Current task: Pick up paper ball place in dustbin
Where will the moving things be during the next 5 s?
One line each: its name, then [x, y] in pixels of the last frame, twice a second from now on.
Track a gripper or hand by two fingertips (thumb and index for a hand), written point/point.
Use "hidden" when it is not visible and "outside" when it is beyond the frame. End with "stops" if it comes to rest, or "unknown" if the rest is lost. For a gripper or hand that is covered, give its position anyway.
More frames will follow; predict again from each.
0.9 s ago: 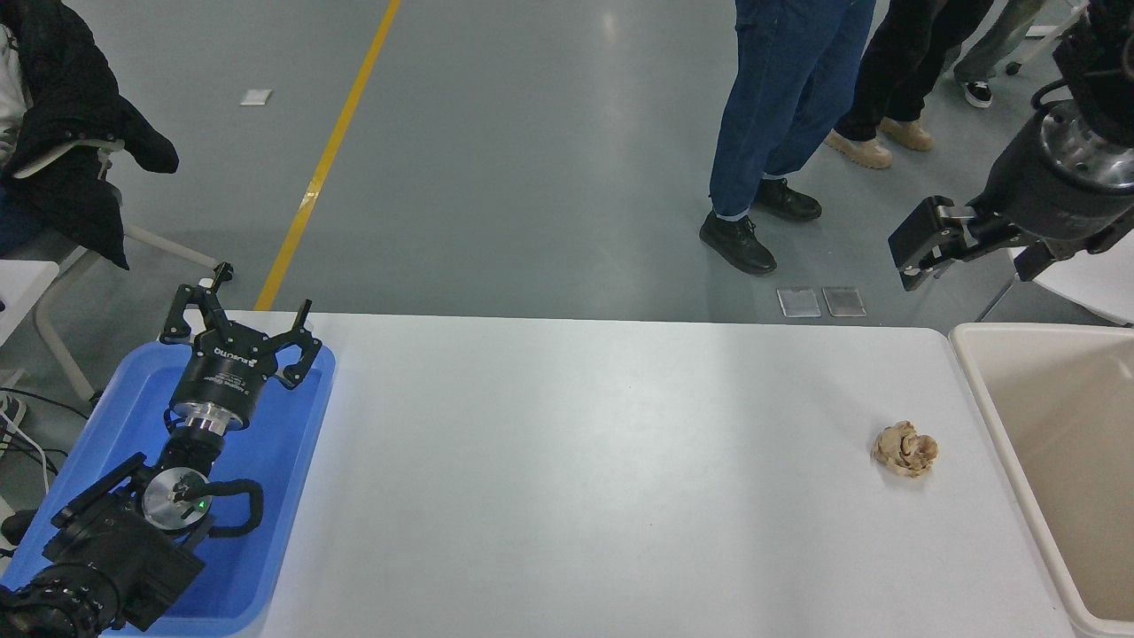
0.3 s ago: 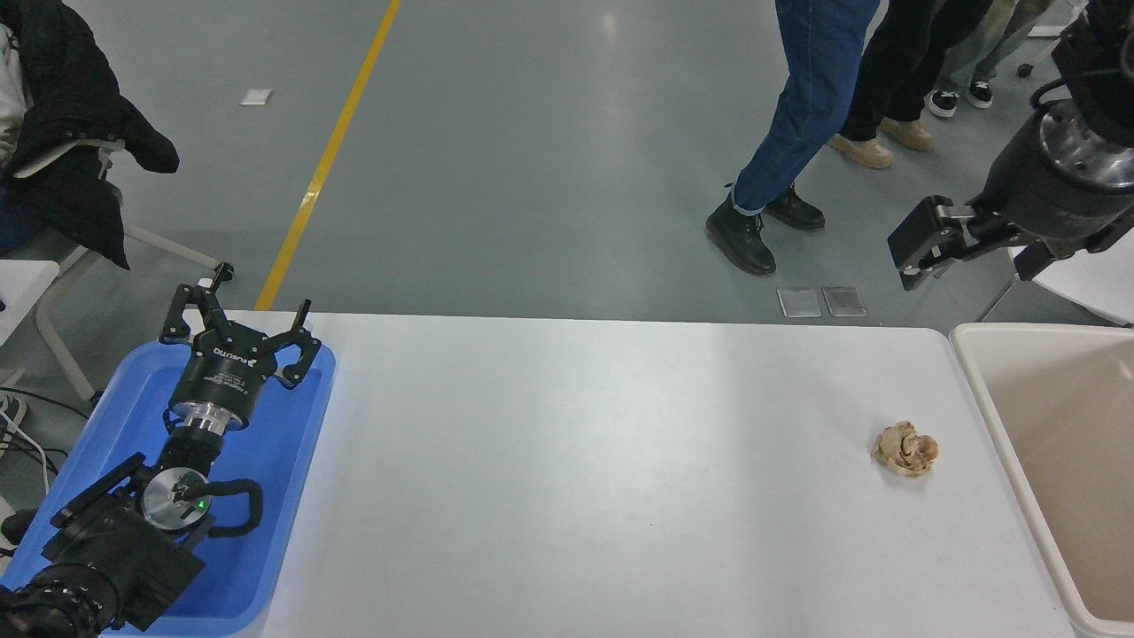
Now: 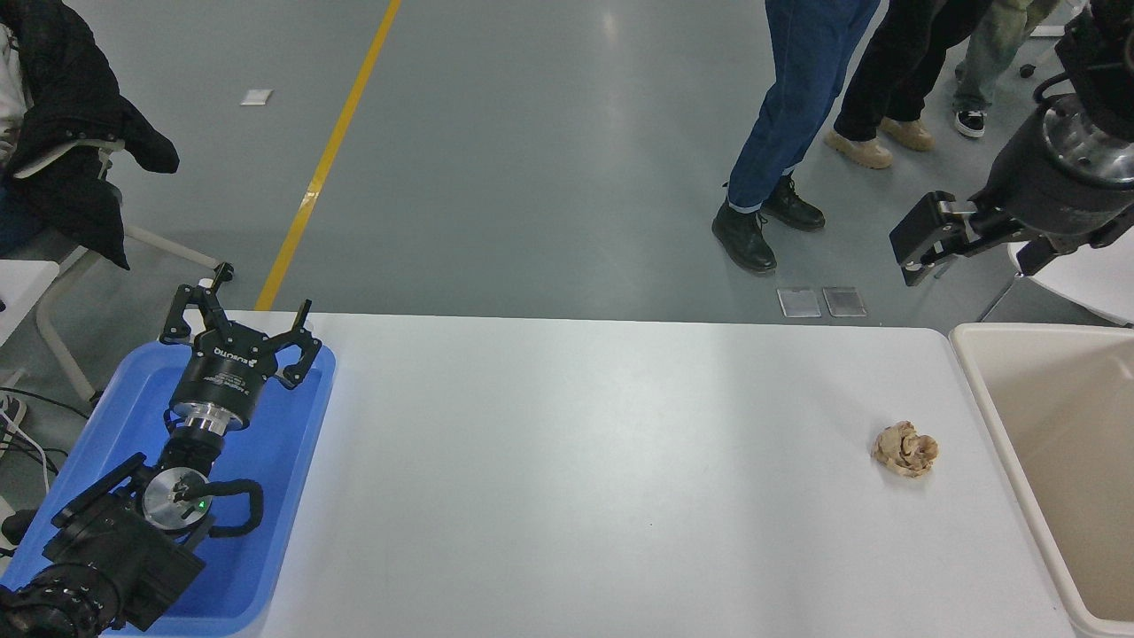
crumpled brown paper ball: [907, 450] [907, 450] [907, 450] [907, 449] [907, 451] [906, 452] [905, 452] [902, 454] [897, 457] [892, 469] [883, 473]
robot's right gripper: [916, 275]/[1024, 265] [934, 275]/[1044, 268] [947, 300]/[1058, 299] [900, 352]/[990, 358] [895, 391]/[974, 403] [874, 422]/[945, 441] [889, 418]/[957, 444] [882, 428]/[946, 456] [904, 443]/[905, 443] [892, 459]/[892, 459] [877, 469]/[877, 469]

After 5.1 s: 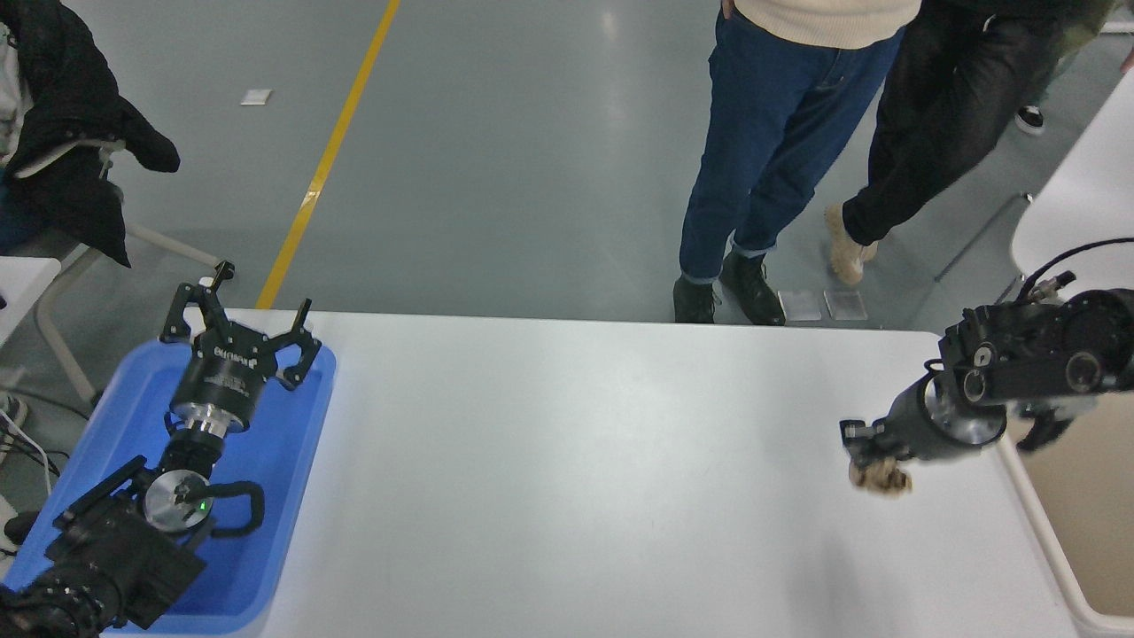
crumpled brown paper ball: [881, 473] [910, 372] [941, 323] [987, 307] hidden hidden hidden hidden [1054, 516] hidden hidden
bystander's hand: [734, 5]/[726, 20] [732, 5]/[726, 20] [731, 5]/[726, 20] [726, 5]/[721, 20] [710, 6]/[704, 20] [689, 11]/[684, 25] [682, 12]/[677, 28] [682, 11]/[677, 25] [684, 9]/[679, 23] [698, 11]/[693, 27] [750, 24]/[743, 43]
robot's right gripper: [872, 464]/[872, 464] [893, 372]/[893, 372] [909, 305]/[909, 305] [1010, 302]/[1010, 302] outside outside outside [1130, 427]/outside [1116, 420]/outside [1132, 382]/outside outside

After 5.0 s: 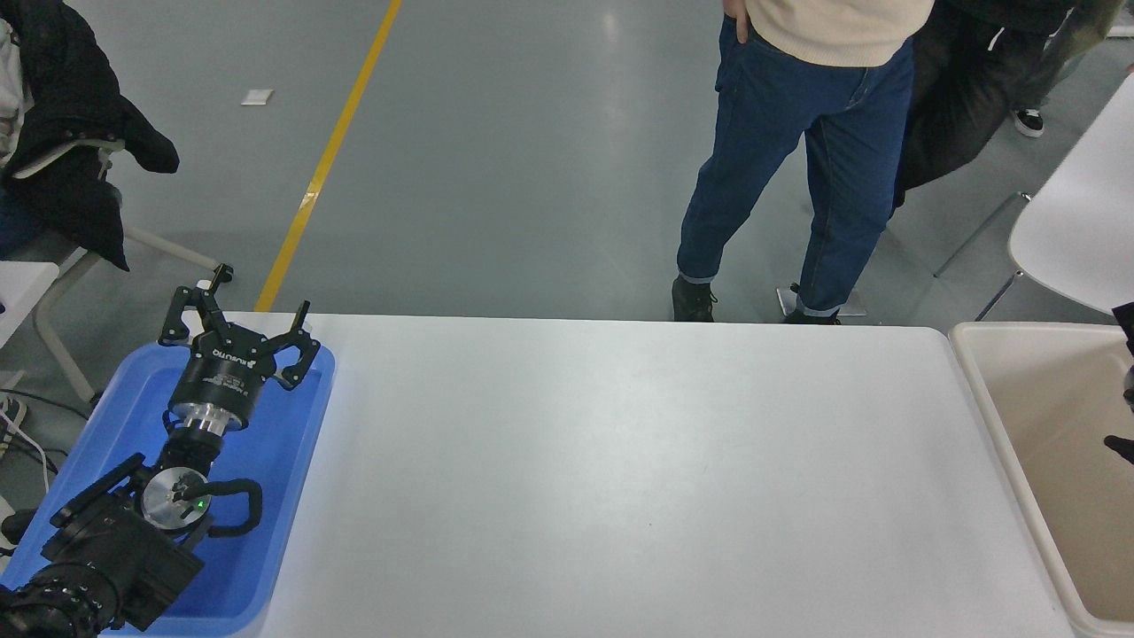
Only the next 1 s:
bystander's hand: [748, 23]/[741, 43] [867, 51]/[860, 78] [934, 103]/[927, 128]
robot's right gripper: outside [993, 267]/[960, 331] [923, 232]/[866, 285]

